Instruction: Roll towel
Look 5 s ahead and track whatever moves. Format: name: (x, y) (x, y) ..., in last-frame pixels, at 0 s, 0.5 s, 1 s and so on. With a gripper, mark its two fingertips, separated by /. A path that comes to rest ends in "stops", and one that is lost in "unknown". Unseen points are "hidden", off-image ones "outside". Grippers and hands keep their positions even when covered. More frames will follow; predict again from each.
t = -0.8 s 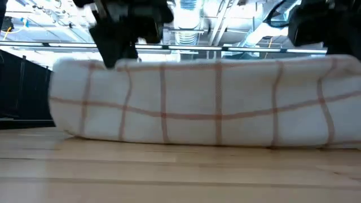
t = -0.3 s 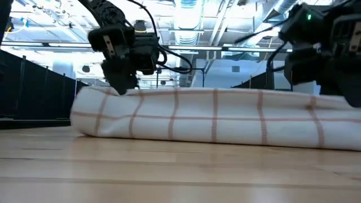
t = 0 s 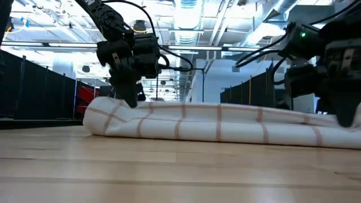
white towel with red checks: (228, 123) (234, 130) (234, 130) (227, 132) (209, 130) (196, 130) (194, 129) (192, 129) stops
robot's left gripper: (134, 97)/(134, 97) (140, 105)/(138, 100) (138, 105)/(133, 102) (115, 132)/(111, 130) (95, 130)/(92, 128) (92, 122)/(91, 120) (98, 82)/(97, 79) (112, 7)/(112, 7) (92, 37)/(92, 37) (89, 32)/(89, 32) (72, 18)/(72, 18)
robot's right gripper: (354, 124)/(354, 126) (325, 117)/(321, 124) (326, 113)/(318, 116) (353, 144)/(342, 143) (304, 135)/(300, 135) (296, 132)/(293, 133) (289, 101)/(284, 104) (259, 23)/(259, 23) (264, 4)/(264, 4) outside outside

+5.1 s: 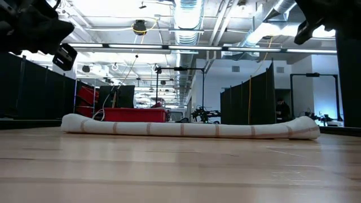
robot's left gripper: (71, 21)/(71, 21) (71, 17)/(71, 17) (74, 27)/(74, 27) (75, 29)/(75, 29) stops
robot's right gripper: outside outside (309, 36)/(309, 36) (296, 45)/(296, 45) stops

